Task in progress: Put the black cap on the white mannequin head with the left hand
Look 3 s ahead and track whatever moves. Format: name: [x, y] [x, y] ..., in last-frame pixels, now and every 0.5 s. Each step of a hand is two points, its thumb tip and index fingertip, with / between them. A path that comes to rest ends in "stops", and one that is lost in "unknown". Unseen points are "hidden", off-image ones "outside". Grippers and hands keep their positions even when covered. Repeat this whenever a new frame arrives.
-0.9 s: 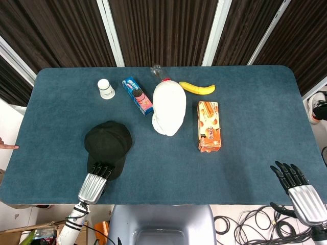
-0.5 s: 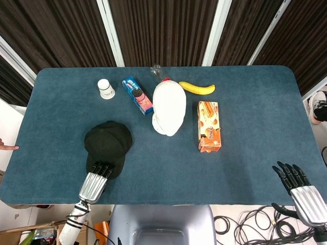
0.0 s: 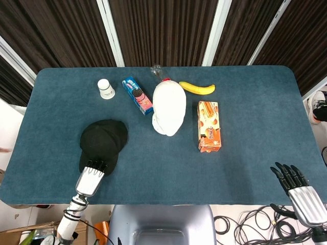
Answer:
black cap: [103, 146] [102, 138] [101, 115] [124, 77] [163, 80] [172, 99] [169, 106]
left robot hand: [103, 168]/[106, 164] [100, 160]/[104, 157] [95, 142]/[99, 139] [118, 109]/[124, 106] [163, 109]/[169, 106] [175, 128]/[181, 127] [177, 136]/[184, 129]
right robot hand: [270, 205]/[271, 167] [270, 205]/[270, 168] [271, 205]/[271, 167] [273, 202]/[275, 164] [276, 200]/[279, 162] [279, 201]/[284, 163] [279, 202]/[284, 163]

